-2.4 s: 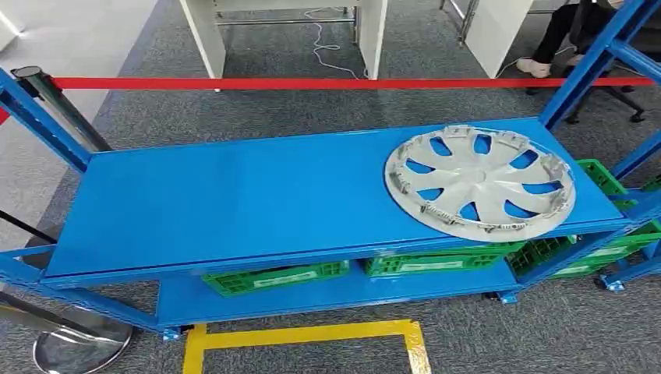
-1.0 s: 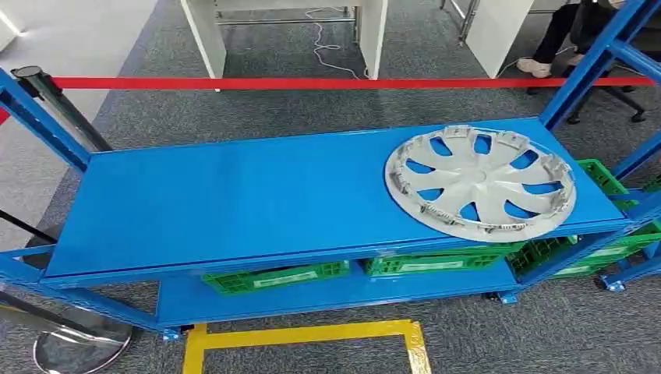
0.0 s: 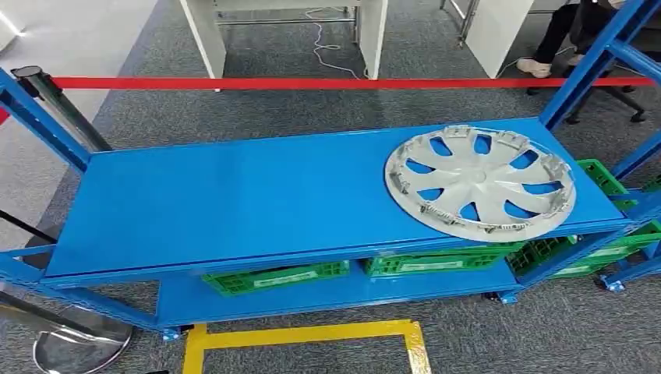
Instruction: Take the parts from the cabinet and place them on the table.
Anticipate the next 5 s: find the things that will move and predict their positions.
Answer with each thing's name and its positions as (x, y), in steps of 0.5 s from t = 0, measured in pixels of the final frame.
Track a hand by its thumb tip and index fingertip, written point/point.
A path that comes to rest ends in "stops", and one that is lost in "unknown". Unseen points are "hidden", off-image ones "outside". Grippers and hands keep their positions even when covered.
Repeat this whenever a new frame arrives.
right robot hand: outside outside outside outside (484, 221)/(513, 199) (451, 215)/(475, 194) (424, 210)/(444, 190) (423, 209)/(440, 187) (422, 209)/(437, 185) (422, 209)/(437, 183) (423, 208)/(446, 182)

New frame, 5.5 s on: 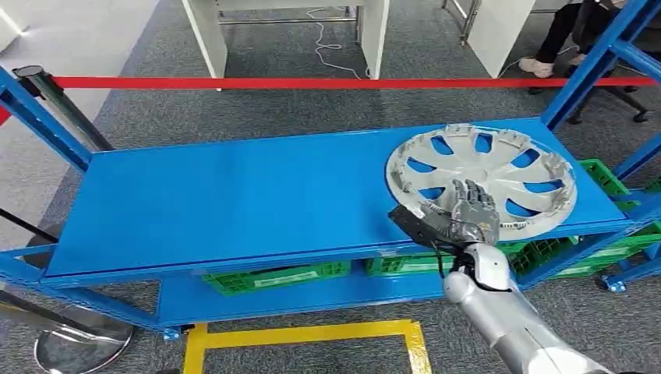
gray plastic hubcap: (481, 182) (481, 182) (481, 182) (483, 183) (483, 184) (482, 184) (487, 184) (498, 187) stops
right robot hand: (424, 208)/(455, 181) (413, 204)/(450, 178) (392, 224)/(424, 196) (404, 234)/(431, 205) (431, 239)/(454, 208) (442, 241)/(463, 210) (458, 249)/(481, 217) (492, 256)/(519, 226) (495, 253)/(524, 224) (502, 244)/(531, 210) (504, 243)/(531, 211)

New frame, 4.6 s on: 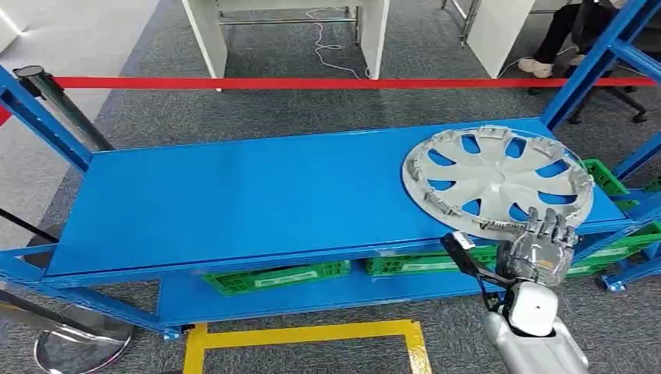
gray plastic hubcap: (498, 183) (498, 183) (498, 184) (500, 185) (509, 187) (518, 189) stops
right robot hand: (504, 242)/(532, 208) (504, 243)/(531, 211) (504, 245)/(531, 215) (505, 247)/(527, 220) (508, 245)/(525, 225) (508, 246)/(525, 225) (509, 246)/(526, 225) (503, 248)/(530, 222) (494, 246)/(531, 221) (483, 237)/(523, 213) (469, 226)/(510, 201)

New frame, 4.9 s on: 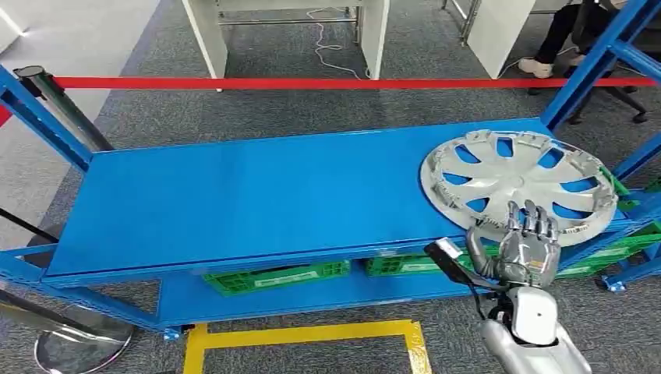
right robot hand: (472, 227)/(512, 202) (459, 222)/(499, 193) (515, 227)/(564, 198) (521, 229)/(561, 200) (527, 231)/(558, 202) (524, 232)/(550, 201) (510, 231)/(537, 198) (505, 235)/(532, 201) (507, 241)/(532, 208) (516, 248)/(541, 214) (528, 254)/(552, 220)

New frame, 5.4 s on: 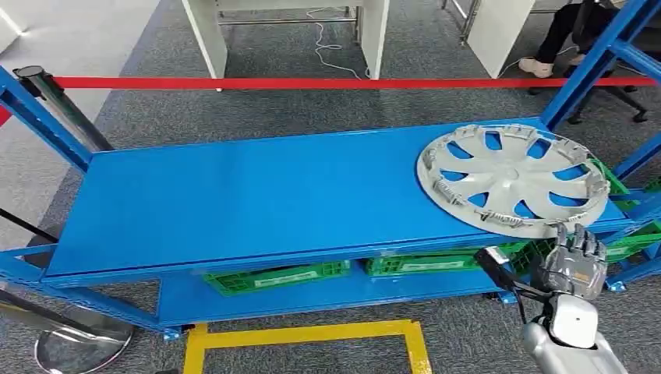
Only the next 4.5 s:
gray plastic hubcap: (513, 181) (513, 181) (513, 181) (511, 180) (508, 178) (506, 177) (503, 175) (499, 174) (500, 174) (505, 177)
right robot hand: (537, 258)/(561, 224) (534, 251)/(561, 216) (523, 232)/(551, 200) (516, 224)/(545, 192) (500, 220)/(532, 192) (484, 216)/(519, 192) (477, 215)/(511, 191) (473, 216)/(504, 189) (460, 209)/(485, 184) (451, 200)/(475, 182)

